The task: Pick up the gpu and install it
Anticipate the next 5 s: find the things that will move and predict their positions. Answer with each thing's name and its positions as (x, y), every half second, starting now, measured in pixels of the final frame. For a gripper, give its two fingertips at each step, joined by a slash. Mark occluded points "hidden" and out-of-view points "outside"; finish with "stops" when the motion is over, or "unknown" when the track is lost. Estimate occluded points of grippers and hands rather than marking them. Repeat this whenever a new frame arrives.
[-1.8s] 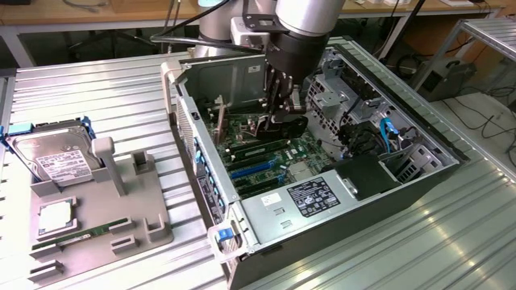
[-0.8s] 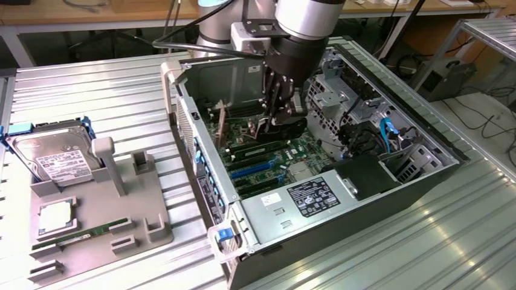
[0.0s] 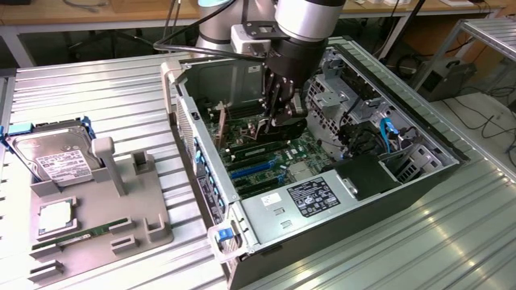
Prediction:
black graphics card: (267, 130) (267, 130) (267, 132) (267, 135) (265, 138) (263, 142) (260, 145) (257, 149) (256, 152) (255, 154) (254, 157)
gripper: (268, 124)/(272, 131) (268, 124)/(272, 131) (268, 125)/(271, 132) (268, 129)/(271, 136) (268, 132)/(271, 139) (268, 135)/(271, 142) (265, 139)/(269, 145) (262, 143)/(265, 150) (260, 145)/(264, 152) (259, 148)/(263, 155) (258, 152)/(262, 158)

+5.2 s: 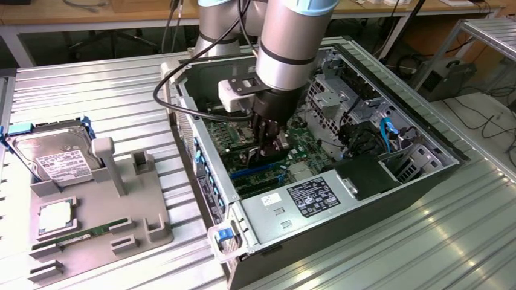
gripper: (258, 152)/(261, 158) (257, 153)/(261, 159) (256, 155)/(260, 161) (256, 155)/(259, 161) (255, 156)/(259, 162) (255, 155)/(259, 163) (255, 151)/(260, 160) (256, 145)/(262, 155) (255, 142)/(261, 152) (256, 147)/(256, 147) (255, 149)/(255, 149)

